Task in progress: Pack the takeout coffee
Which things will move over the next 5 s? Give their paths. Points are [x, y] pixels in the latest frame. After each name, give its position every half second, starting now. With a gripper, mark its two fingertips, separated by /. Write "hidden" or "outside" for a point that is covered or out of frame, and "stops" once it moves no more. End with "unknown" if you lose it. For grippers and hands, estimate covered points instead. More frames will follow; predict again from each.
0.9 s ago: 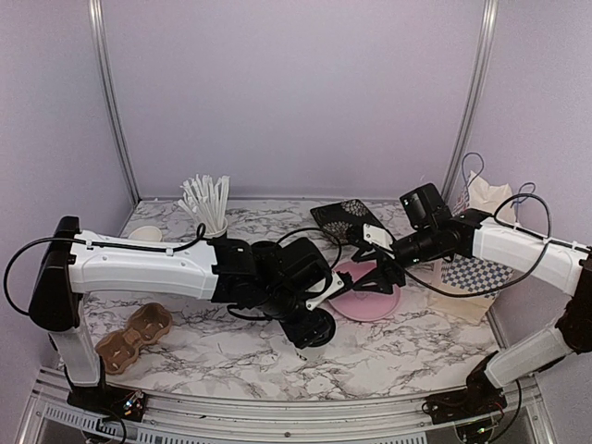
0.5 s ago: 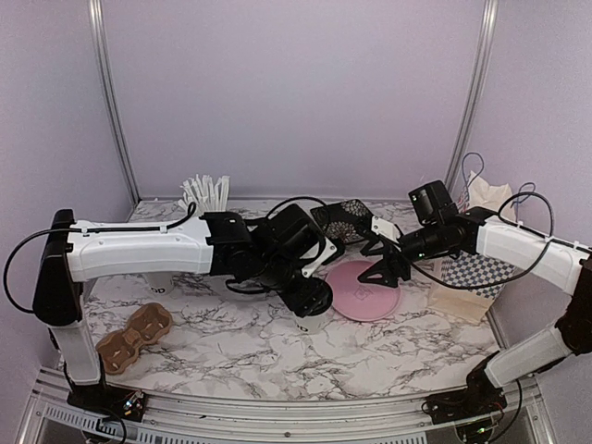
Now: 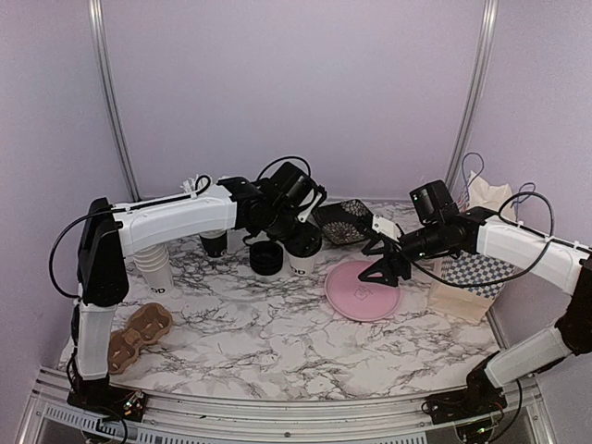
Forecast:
stack of white paper cups: [154, 265] [154, 265] [154, 265] [154, 265] [154, 265] [154, 265] [154, 265] [154, 265] [150, 256] [150, 257] [156, 253]
robot's left gripper: [293, 231]/[316, 246] [301, 225]/[323, 238] [298, 226]/[322, 240] [293, 216]/[318, 229] [203, 221]/[227, 231] [143, 231]/[161, 235] [147, 240]/[158, 243] [151, 243]/[158, 245] [151, 239]/[152, 240] [155, 232]/[155, 232] [152, 223]/[153, 223]

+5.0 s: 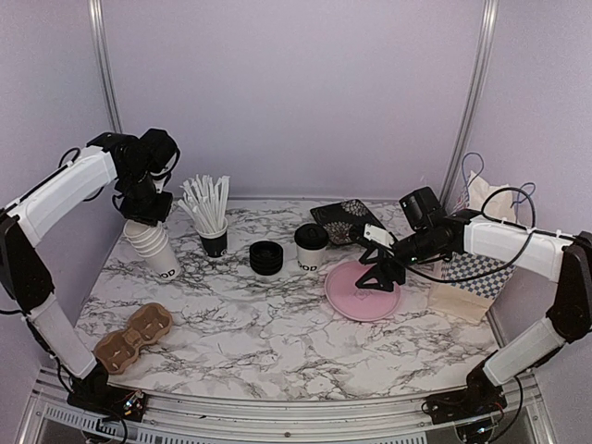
white paper cup: [146, 240] [143, 235] [176, 228] [233, 221] [275, 298] [289, 314] [297, 321] stops
robot's left gripper: [154, 223]/[154, 223] [153, 220]/[153, 220] [147, 202]/[147, 202] [216, 178]/[216, 178] [287, 296]/[287, 296] [300, 320]/[300, 321] [302, 317]/[305, 325] [269, 224]/[287, 239] [262, 243]/[276, 256] [266, 251]/[276, 261] [264, 254]/[271, 261]
robot's right gripper: [358, 284]/[361, 262] [358, 285]/[362, 262] [358, 285]/[362, 263] [360, 282]/[365, 261] [362, 273]/[371, 252] stops

